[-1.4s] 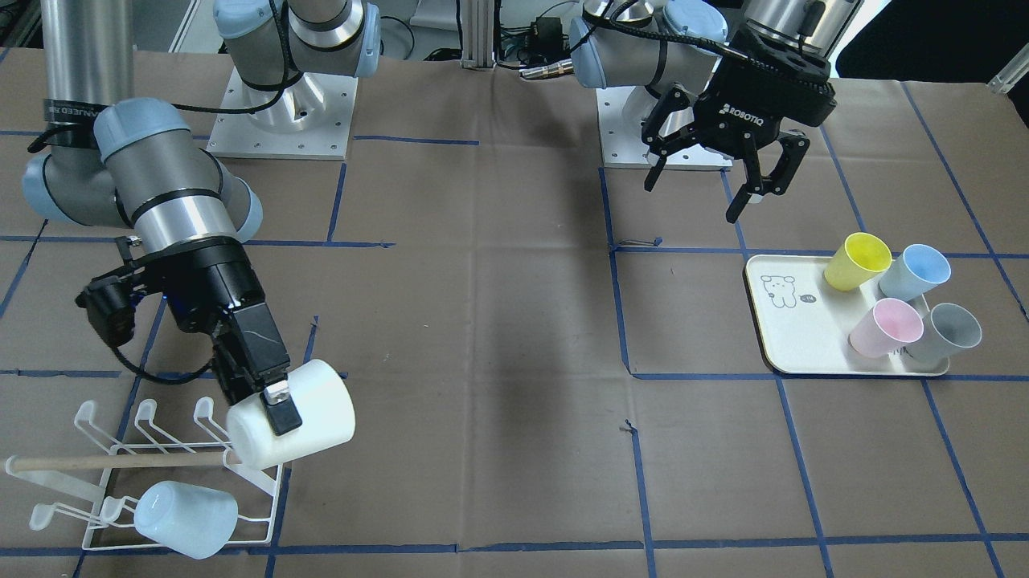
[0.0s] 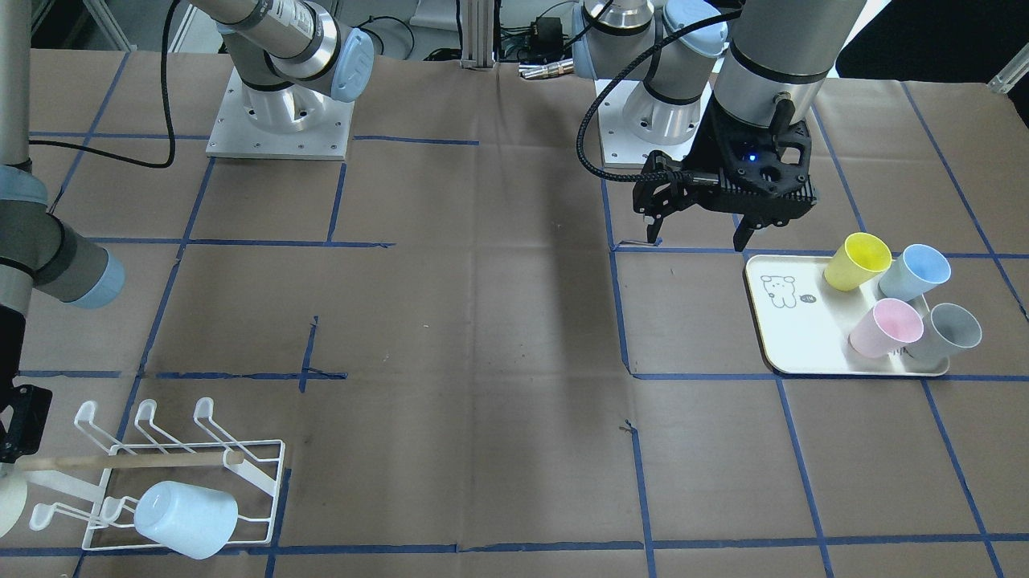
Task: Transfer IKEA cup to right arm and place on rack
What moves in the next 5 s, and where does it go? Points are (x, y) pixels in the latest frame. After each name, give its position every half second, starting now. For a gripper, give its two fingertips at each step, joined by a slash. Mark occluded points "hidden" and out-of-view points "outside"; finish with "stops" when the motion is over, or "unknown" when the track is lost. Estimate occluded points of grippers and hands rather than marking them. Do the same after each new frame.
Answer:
white cup: (0, 501) (9, 508) (19, 516) (31, 520) (48, 519) (65, 519) stops
robot's right gripper: outside outside (7, 528)/outside (32, 525)/outside (47, 518)/outside (40, 512)/outside outside (10, 474)/outside (142, 424)/(54, 436) (266, 300)/(190, 312) (302, 196)/(223, 209)

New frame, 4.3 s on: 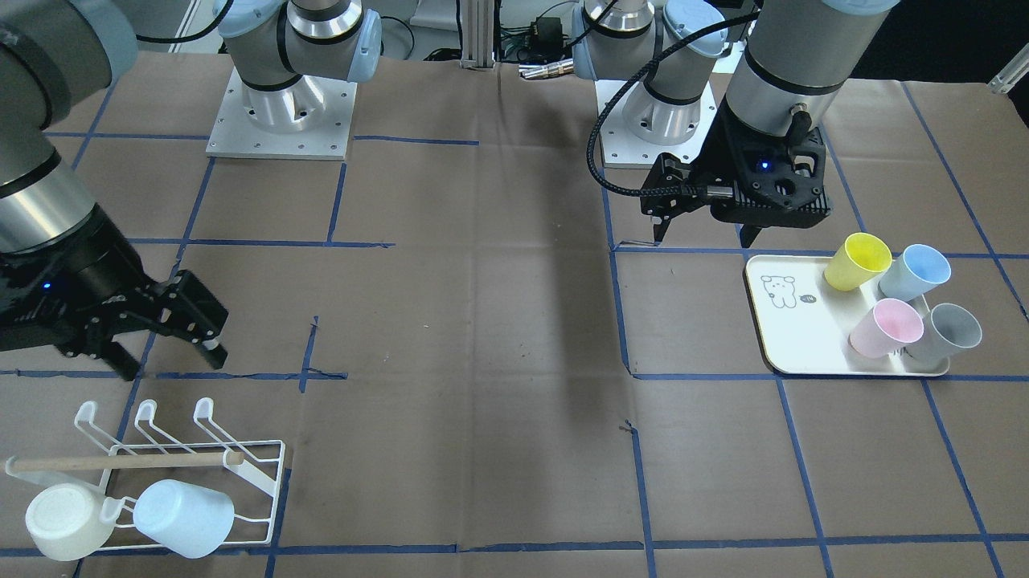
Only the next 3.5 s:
robot's right gripper: (217, 364)/(136, 375) (298, 231)/(222, 244) (310, 177)/(230, 182) (343, 180)/(267, 182) (340, 172)/(265, 174) (337, 165)/(261, 166) (319, 168)/(243, 166) (309, 170)/(233, 167)

